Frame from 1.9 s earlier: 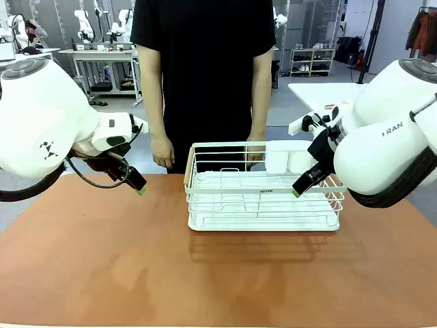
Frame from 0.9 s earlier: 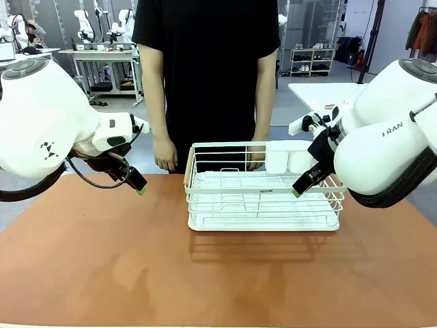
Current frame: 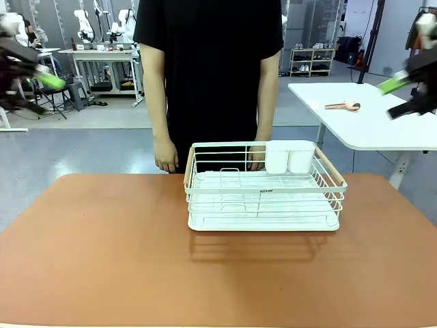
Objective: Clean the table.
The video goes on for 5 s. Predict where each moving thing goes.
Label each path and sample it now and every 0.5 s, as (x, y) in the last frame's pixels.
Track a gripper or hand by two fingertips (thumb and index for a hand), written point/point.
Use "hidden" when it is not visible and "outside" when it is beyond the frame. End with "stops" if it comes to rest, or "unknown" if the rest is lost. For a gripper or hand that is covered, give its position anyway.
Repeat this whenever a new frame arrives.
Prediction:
pink-handled lint roller: (345, 107) (345, 107) (345, 107) (345, 107) (345, 107) (345, 107) (345, 107) (345, 107) (351, 90) (323, 86) (258, 90)
hand on the left: (177, 167)/(173, 172) (173, 166)/(169, 172) (169, 166)/(165, 172) (170, 167)/(166, 172) (179, 168)/(175, 175) (188, 169)/(184, 177) (228, 159)/(223, 165) (255, 150)/(249, 157) (247, 151)/(241, 158) (237, 139)/(234, 146) (222, 109)/(227, 117)
hand on the right: (248, 165)/(251, 172) (244, 165)/(247, 171) (241, 164)/(243, 170) (242, 160)/(245, 165) (251, 148)/(255, 153) (260, 137)/(264, 141) (319, 102)/(327, 102) (330, 104)/(341, 105) (349, 88)/(352, 92) (327, 82)/(325, 89) (270, 77)/(267, 90)
robot's left gripper: (45, 94)/(32, 121) outside stops
robot's right gripper: (401, 113)/(399, 85) outside outside stops

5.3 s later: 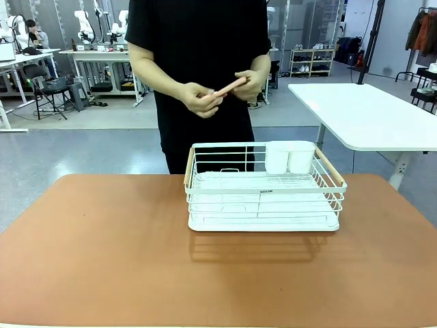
pink-handled lint roller: (220, 92) (257, 102) (339, 107) (357, 113) (363, 114) (351, 114) (341, 114) (340, 113) (342, 114) (344, 115) (345, 116)
hand on the left: (212, 92)/(222, 99) (219, 109)/(226, 118) (179, 165)/(175, 173) (185, 162)/(180, 169) (190, 166)/(186, 174) (179, 165)/(176, 173) (173, 167)/(169, 174) stops
hand on the right: (236, 74)/(233, 90) (257, 96)/(254, 106) (339, 101)/(331, 112) (359, 105)/(346, 118) (366, 105)/(351, 120) (354, 103)/(341, 120) (345, 105)/(334, 120) (344, 104)/(333, 120) (345, 104)/(334, 120) (348, 105)/(337, 121) (349, 106)/(338, 122)
robot's right gripper: outside outside outside outside outside (420, 134)/(414, 91) (396, 122)/(386, 80) (404, 121)/(396, 78) (406, 115)/(394, 75) (389, 123)/(372, 86) (376, 127)/(359, 92)

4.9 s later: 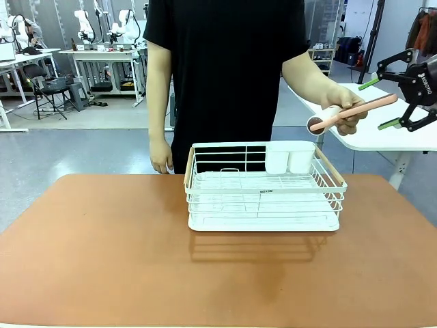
white dish rack: (264, 187) (264, 187) (264, 187) (264, 187) (264, 187) (264, 187) (264, 187) (265, 183) (257, 169) (243, 150) (230, 140)
pink-handled lint roller: (345, 116) (346, 118) (346, 117) (347, 117) (347, 118) (348, 118) (348, 118) (348, 117) (348, 117) (348, 117) (345, 128)
hand on the left: (171, 168)/(167, 174) (171, 169)/(167, 174) (171, 169)/(167, 174) (171, 169)/(167, 174) (179, 166)/(176, 172) (187, 163)/(185, 171) (192, 168)/(185, 183) (200, 167)/(185, 179) (198, 154)/(180, 163) (191, 137)/(173, 142) (183, 129)/(167, 134)
hand on the right: (348, 105)/(337, 122) (350, 107)/(339, 123) (350, 107)/(340, 123) (352, 107)/(341, 124) (341, 125)/(336, 140) (327, 147)/(331, 160) (318, 165)/(329, 177) (313, 167)/(329, 175) (305, 156)/(322, 163) (293, 143)/(308, 150) (280, 135)/(293, 143)
robot's right gripper: (377, 127)/(360, 91) (368, 123)/(356, 98) (362, 114)/(359, 107) stops

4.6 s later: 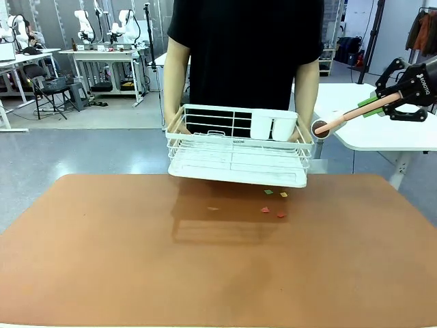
white dish rack: (240, 146) (227, 138) (215, 130) (202, 122) (205, 122) (208, 122) (211, 128) (212, 133) stops
pink-handled lint roller: (348, 117) (345, 130) (341, 144) (337, 157) (332, 166) (328, 175) (323, 178) (320, 180) (315, 185) (298, 186) (275, 186)
hand on the left: (189, 134)/(171, 138) (181, 128)/(165, 133) (173, 122)/(160, 128) (165, 116)/(154, 124) (167, 118)/(156, 126) (170, 120)/(158, 128) (173, 124)/(162, 132) (174, 129)/(165, 136) stops
hand on the right: (290, 140)/(305, 148) (277, 133)/(290, 142) (264, 127)/(274, 136) (251, 120)/(259, 131) (251, 122)/(261, 132) (252, 123)/(264, 133) (255, 128)/(265, 138) (256, 132)/(265, 141) stops
robot's right gripper: (364, 115)/(360, 107) (368, 117)/(363, 109) (366, 129)/(359, 125) (348, 147)/(342, 144) (350, 150)/(343, 147) (341, 169)/(336, 166) (334, 168)/(329, 164) (332, 171)/(328, 167) (327, 178)/(323, 174) (312, 178)/(308, 174) (286, 179)/(282, 175)

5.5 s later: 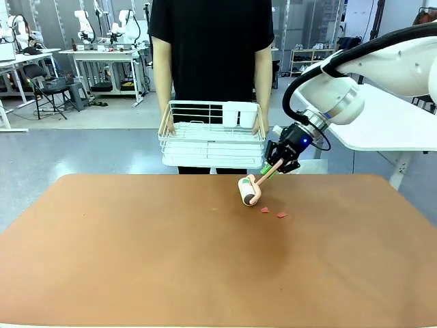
pink-handled lint roller: (257, 186) (255, 172) (272, 152) (310, 156) (337, 172) (326, 188) (315, 195) (305, 200) (278, 203) (249, 204) (248, 197)
green paper scrap: (246, 181) (242, 169) (259, 148) (295, 153) (320, 169) (310, 184) (300, 190) (290, 195) (262, 199) (230, 202) (235, 192)
red paper scrap: (282, 215) (282, 215) (282, 215) (282, 215) (282, 215) (282, 215) (282, 215) (282, 215) hidden (234, 203) (232, 196)
robot's right gripper: (267, 178)/(263, 175) (263, 166)/(259, 163) (278, 142)/(273, 139) (338, 136)/(332, 133) (350, 166)/(345, 163) (336, 180)/(332, 176) (328, 186)/(323, 182) (320, 192)/(315, 189) (294, 195)/(290, 191) (259, 196)/(255, 192) (258, 193)/(253, 189)

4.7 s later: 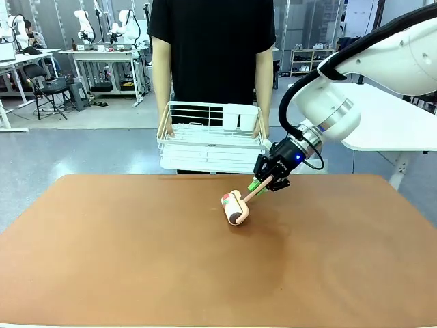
white dish rack: (212, 137) (213, 138) (213, 138) (215, 137) (217, 136) (221, 135) (226, 133) (221, 151) (221, 171) (223, 187) (223, 188)
pink-handled lint roller: (242, 204) (251, 192) (286, 153) (311, 153) (336, 152) (356, 152) stops
green paper scrap: (226, 201) (241, 187) (269, 151) (296, 152) (323, 153) (344, 154) stops
red paper scrap: (224, 206) (237, 190) hidden hidden hidden (341, 159) stops
hand on the left: (173, 135)/(164, 141) (174, 136)/(165, 141) (174, 136)/(165, 141) (175, 134)/(166, 140) (176, 132)/(167, 139) (178, 129)/(169, 136) (180, 126)/(170, 133) (169, 140)/(158, 149) (161, 156)/(149, 165) (157, 171)/(145, 179) (172, 168)/(163, 175)
hand on the right: (253, 137)/(264, 144) (255, 137)/(265, 144) (255, 137)/(265, 144) (257, 136)/(267, 143) (259, 135)/(269, 141) (262, 133)/(273, 139) (270, 130)/(280, 136) (274, 143)/(286, 152) (281, 157)/(293, 166) (290, 169)/(301, 176) (290, 166)/(298, 174)
robot's right gripper: (256, 196)/(251, 192) (265, 183)/(260, 179) (302, 145)/(298, 141) (353, 133)/(345, 131) (365, 142)/(357, 141) (366, 137)/(357, 137) stops

